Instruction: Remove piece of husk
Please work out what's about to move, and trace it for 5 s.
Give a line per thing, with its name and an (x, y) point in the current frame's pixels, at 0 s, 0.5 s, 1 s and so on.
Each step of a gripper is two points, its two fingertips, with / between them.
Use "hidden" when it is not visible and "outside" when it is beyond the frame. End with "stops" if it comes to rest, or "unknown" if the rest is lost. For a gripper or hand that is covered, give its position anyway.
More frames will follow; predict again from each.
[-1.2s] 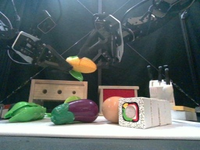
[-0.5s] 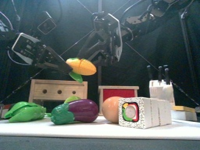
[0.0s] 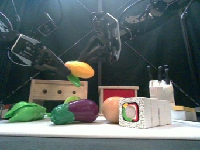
yellow toy corn cob: (80, 69) (81, 68) (82, 67) (79, 66) (77, 66) (77, 68) (76, 71) (74, 78) (78, 90) (85, 103) (89, 111)
green corn husk piece: (77, 67) (78, 71) (78, 71) (77, 69) (76, 67) (78, 65) (78, 67) (76, 73) (75, 79) (74, 84) (73, 87)
light green toy cabbage: (74, 107) (74, 107) (74, 107) (74, 107) (74, 107) (74, 107) (74, 107) (74, 107) (72, 107) (66, 107) (63, 107)
left gripper: (70, 73)/(69, 70) (72, 71)/(70, 68) (72, 70)/(71, 67) (69, 70)/(68, 65) (67, 71)/(66, 64) (67, 72)/(67, 64) (68, 73)/(68, 67) (68, 80)/(69, 73) (68, 79)/(70, 73) (71, 72)/(73, 68) (73, 67)/(75, 65)
right gripper: (77, 62)/(80, 64) (79, 62)/(82, 64) (86, 65)/(89, 67) (85, 63)/(87, 67) (84, 63)/(87, 67) (85, 63)/(88, 67) (82, 64)/(84, 68) (78, 69)/(80, 73) (76, 75)/(79, 78) (77, 79)/(79, 82) (77, 82)/(80, 85)

